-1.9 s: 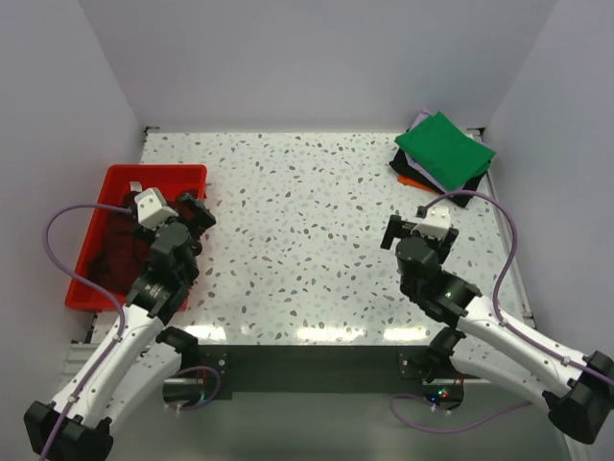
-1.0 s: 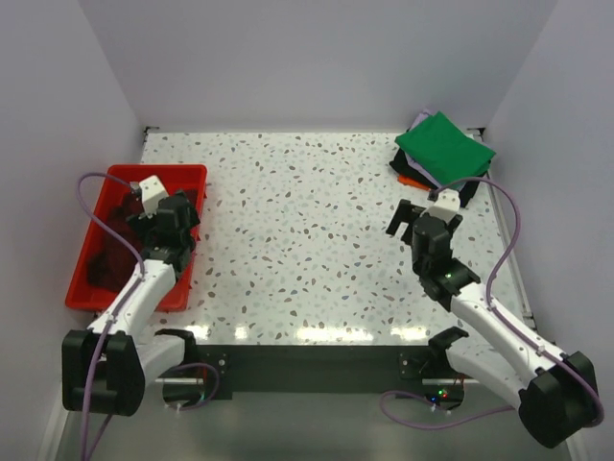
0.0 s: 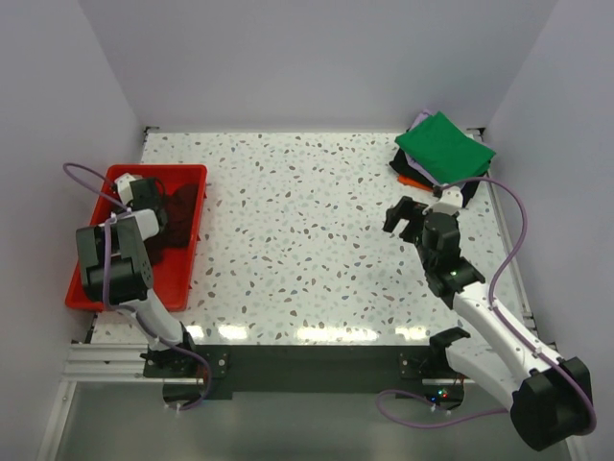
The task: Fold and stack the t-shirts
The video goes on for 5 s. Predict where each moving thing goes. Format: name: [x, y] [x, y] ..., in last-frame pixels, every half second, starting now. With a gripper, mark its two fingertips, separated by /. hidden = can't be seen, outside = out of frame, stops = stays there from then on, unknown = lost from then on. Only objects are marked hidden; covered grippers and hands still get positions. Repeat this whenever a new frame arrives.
dark red t-shirt: [153, 230] [150, 230] [208, 155] [247, 178] [285, 204] [307, 218] [307, 218] [307, 218] [303, 210] [302, 207] [315, 231]
robot's left gripper: [141, 232]/[152, 223] [155, 214]/[155, 213] [195, 148]/[196, 147] [255, 180]/[279, 181] [250, 227]/[270, 227] [270, 266]/[288, 269] [278, 268]/[290, 269] [281, 266]/[283, 266] [261, 219]/[263, 219] [228, 168]/[230, 168] [247, 207]/[269, 208]
robot's right gripper: [390, 210]/[420, 218] [389, 213]/[419, 221] [389, 214]/[420, 222] [392, 216]/[423, 225] [377, 226]/[407, 233] [367, 238]/[396, 243] [350, 254]/[378, 254] [340, 260]/[361, 259] [344, 242]/[344, 242] [404, 180]/[404, 180] [437, 204]/[437, 204]

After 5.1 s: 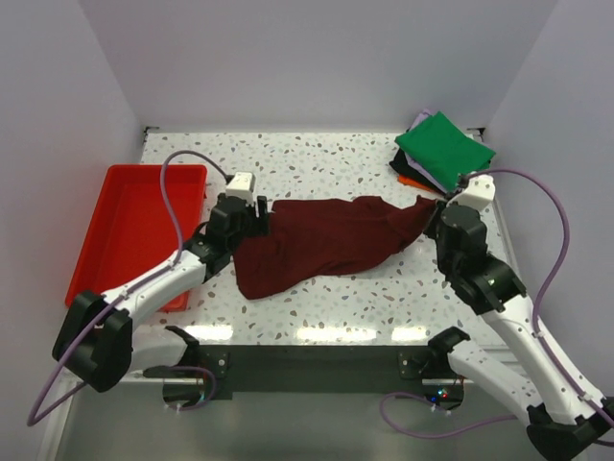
dark red t-shirt: [320, 240] [320, 240] [320, 240] [320, 240] [318, 236] [310, 215] [314, 214] [330, 239] [300, 280] stops
robot's left gripper: [246, 214]/[268, 215] [264, 214]/[281, 215] [276, 207]/[286, 208] [279, 211]/[286, 212] [282, 209]/[282, 209] [230, 152]/[230, 152] [181, 131]/[181, 131] [169, 126]/[169, 126] [210, 188]/[210, 188] stops
robot's right gripper: [438, 206]/[438, 206] [431, 212]/[431, 212] [431, 212]/[431, 212] [430, 212]/[430, 212] [428, 212]/[428, 212] [429, 196]/[429, 196] [462, 149]/[462, 149] [490, 165]/[490, 165] [385, 237]/[397, 239] [363, 231]/[381, 233] [359, 206]/[375, 208]

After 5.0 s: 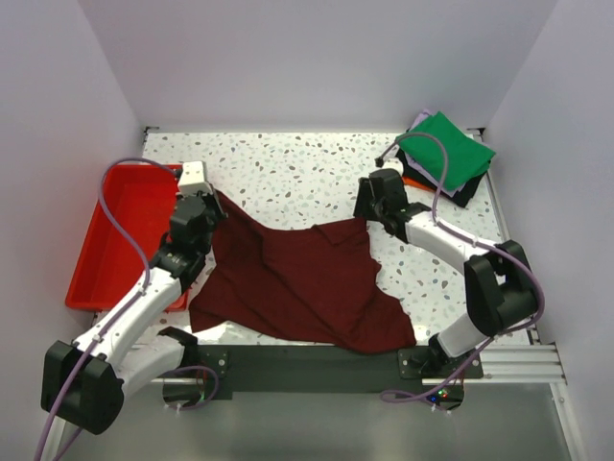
dark red t-shirt: [298, 282] [298, 282] [299, 280] [304, 215] [334, 207] [324, 221] [338, 191] [368, 223] [345, 251] [318, 258] [313, 257]
robot's left gripper: [214, 191]/[214, 191] [215, 192]/[215, 192] [213, 192]/[213, 192] [180, 127]/[180, 127] [114, 121]/[114, 121] [209, 107]/[209, 107] [157, 132]/[157, 132] [137, 162]/[137, 162] [217, 125]/[217, 125] [218, 151]/[250, 146] [228, 190]/[258, 188]
robot's right gripper: [358, 206]/[374, 208] [369, 209]/[376, 210] [380, 193]/[380, 193] [449, 131]/[449, 131] [549, 147]/[549, 147] [449, 104]/[449, 104] [502, 86]/[502, 86] outside [434, 58]/[434, 58] [364, 127]/[398, 127] [356, 199]/[385, 202]

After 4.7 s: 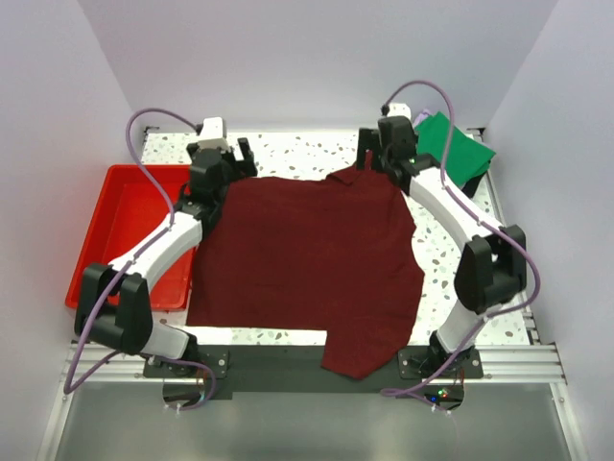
dark red t-shirt: [312, 258] [314, 256] [316, 253] [317, 247] [317, 240] [317, 240] [317, 233] [321, 227] [326, 222] [330, 219] [332, 219]
robot's left gripper: [220, 158]/[252, 153] [231, 199]/[261, 197] [239, 213]/[266, 210] [248, 197]/[274, 194] [248, 185]/[274, 181] [239, 211]/[267, 206] [240, 219]/[268, 215] [247, 201]/[274, 196] [233, 203]/[262, 197] [215, 235]/[244, 228] [218, 252]/[241, 246]
robot's right gripper: [364, 158]/[397, 159] [353, 211]/[381, 214] [357, 210]/[383, 216] [366, 196]/[392, 205] [364, 189]/[389, 198] [341, 223]/[369, 224] [345, 236]/[373, 238] [352, 213]/[379, 219] [355, 211]/[382, 217] [361, 213]/[388, 220] [369, 210]/[395, 218]

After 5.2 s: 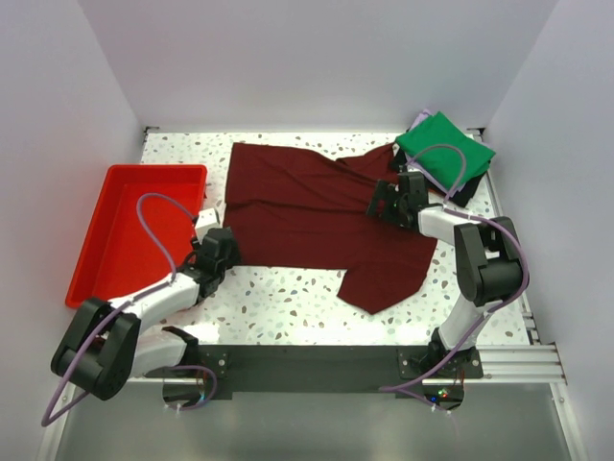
robot's left gripper: [217, 255]/[234, 250] [218, 259]/[226, 256] [225, 250]/[225, 250] [225, 213]/[225, 213] [230, 214]/[230, 214] [231, 214]/[231, 214] stops
robot's right gripper: [369, 210]/[395, 218] [369, 209]/[395, 218] [365, 222]/[392, 229] [360, 258]/[391, 261] [382, 292]/[412, 301] [382, 298]/[402, 303] [385, 278]/[385, 278] [349, 234]/[368, 236] [367, 266]/[383, 268] [353, 270]/[363, 272] [351, 274]/[359, 275]

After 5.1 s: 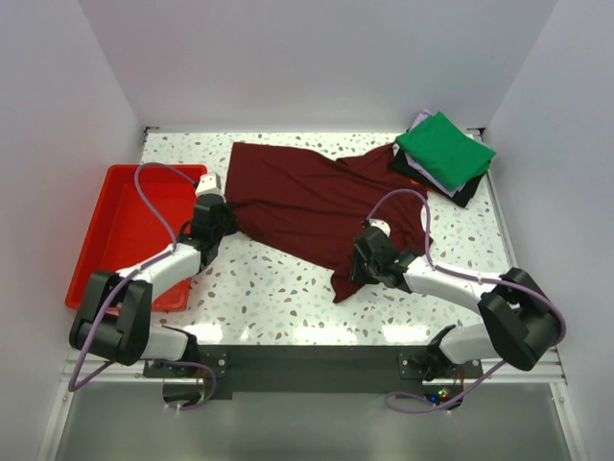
robot's left gripper: [235, 216]/[235, 216] [235, 216]/[235, 216] [235, 216]/[235, 216] [235, 216]/[235, 216] [235, 215]/[235, 215] [235, 215]/[235, 215] [235, 215]/[235, 215] [235, 215]/[235, 215] [235, 215]/[235, 215] [229, 215]/[229, 215] [221, 241]/[221, 241]
robot's right gripper: [350, 274]/[358, 275] [351, 276]/[357, 276] [354, 277]/[354, 277] [365, 263]/[365, 263] [358, 270]/[361, 270] [352, 274]/[358, 275] [347, 274]/[354, 275] [347, 273]/[347, 273] [355, 260]/[355, 260] [380, 242]/[380, 242] [411, 248]/[411, 248]

